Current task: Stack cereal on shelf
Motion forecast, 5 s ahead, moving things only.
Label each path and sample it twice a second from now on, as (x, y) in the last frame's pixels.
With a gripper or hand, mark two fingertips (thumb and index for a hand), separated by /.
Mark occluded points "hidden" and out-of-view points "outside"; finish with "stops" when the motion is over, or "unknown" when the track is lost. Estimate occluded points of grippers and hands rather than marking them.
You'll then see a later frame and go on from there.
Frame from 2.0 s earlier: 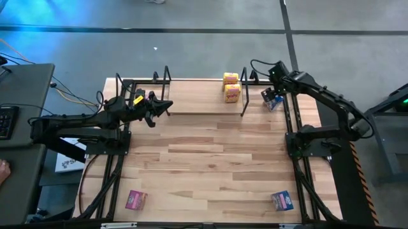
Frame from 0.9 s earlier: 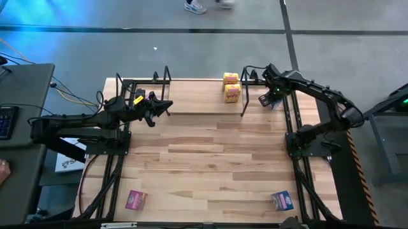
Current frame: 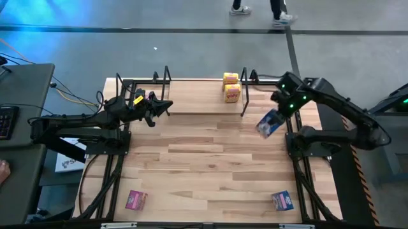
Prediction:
blue cereal box: (270, 123) (217, 106) (211, 101) (209, 88) (210, 85) stops
hand on the right: outside outside outside outside outside outside (225, 226)/(232, 216) (225, 224)/(232, 213) (226, 222)/(231, 209) (226, 217)/(231, 205) (225, 215)/(229, 204)
robot's left gripper: (173, 102)/(173, 102) (166, 96)/(166, 96) stops
robot's right gripper: (269, 123)/(271, 122) (220, 107)/(220, 104) (212, 103)/(214, 99) (206, 91)/(208, 87) (209, 89)/(211, 85) (208, 89)/(211, 84) (209, 89)/(213, 81) (211, 89)/(213, 80) (211, 89)/(211, 80) stops

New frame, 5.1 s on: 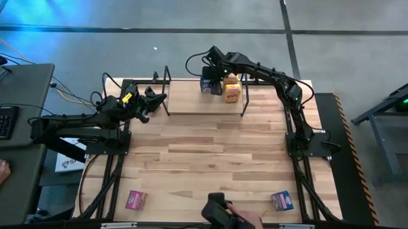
hand on the right: (225, 214)/(228, 204) (230, 217)/(235, 207) (235, 219)/(242, 210) (240, 222)/(249, 213) outside outside outside outside outside outside outside
robot's left gripper: (166, 95)/(166, 95) (166, 95)/(166, 95) (166, 95)/(166, 95) (166, 95)/(166, 95) (168, 98)/(168, 98) (169, 104)/(169, 104) stops
robot's right gripper: (208, 87)/(208, 80) (208, 87)/(209, 80) (208, 88)/(209, 79) (209, 79)/(210, 70) (212, 112)/(211, 103) (225, 140)/(228, 133) (263, 164)/(270, 158) (282, 190)/(293, 187) (278, 198)/(289, 195) (280, 201)/(291, 197) (277, 202)/(288, 199)

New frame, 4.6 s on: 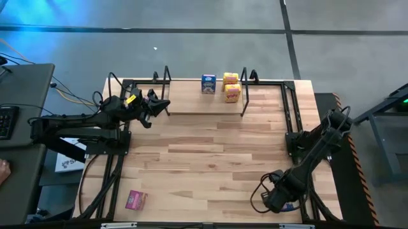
blue cereal box: (282, 201) (282, 201) (282, 201) (246, 179) (220, 123) (212, 97) stops
robot's right gripper: (279, 202)/(290, 198) (277, 201)/(288, 198) (279, 201)/(286, 199) (253, 185)/(256, 180) (214, 115)/(216, 110) (213, 100)/(215, 94) (212, 101)/(213, 96) (211, 101)/(213, 94) (208, 99)/(211, 91) (211, 94)/(214, 85) (216, 100)/(218, 96)

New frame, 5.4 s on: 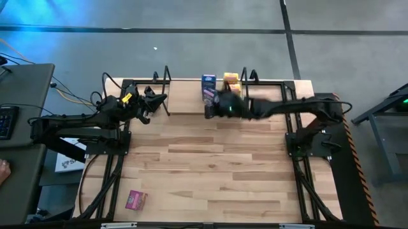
robot's left gripper: (167, 96)/(167, 96) (166, 95)/(166, 95) (166, 95)/(166, 95) (166, 95)/(166, 95) (167, 96)/(167, 96) (167, 95)/(167, 95) (168, 96)/(168, 96) (170, 92)/(172, 96) (147, 93)/(155, 97) (145, 95)/(153, 99) (145, 97)/(153, 101)
robot's right gripper: (205, 107)/(205, 107) (211, 106)/(211, 106) (212, 102)/(212, 102) (214, 99)/(214, 99) (219, 118)/(219, 118) (230, 132)/(230, 132) (228, 122)/(228, 122) stops

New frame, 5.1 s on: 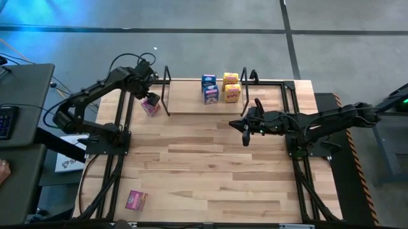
pink cereal box: (150, 107) (150, 107) (150, 107) (143, 107) (158, 127) (174, 112) (184, 90) (185, 88) stops
robot's left gripper: (145, 97)/(153, 101) (146, 99)/(154, 104) (147, 100)/(152, 103) (141, 100)/(146, 102) (153, 121)/(156, 124) (181, 97)/(183, 101) (182, 83)/(184, 88) (185, 85)/(186, 89) (186, 84)/(186, 88) (185, 81)/(186, 89) (186, 77)/(187, 85)

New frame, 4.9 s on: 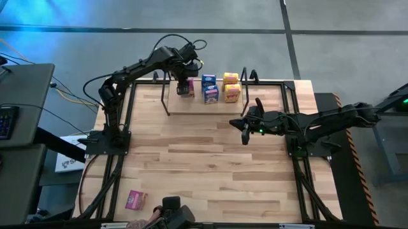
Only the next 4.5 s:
robot's left gripper: (186, 78)/(187, 86) (188, 64)/(191, 71) (192, 81)/(193, 88) (179, 107)/(178, 113) (176, 108)/(176, 115) (171, 124)/(172, 131) (138, 160)/(143, 164) (125, 197)/(132, 200) stops
robot's right gripper: (229, 122)/(229, 122) (229, 120)/(229, 120) (228, 115)/(228, 115) (227, 119)/(227, 119) (227, 116)/(229, 110) (227, 121)/(228, 113) (226, 126)/(228, 117) stops

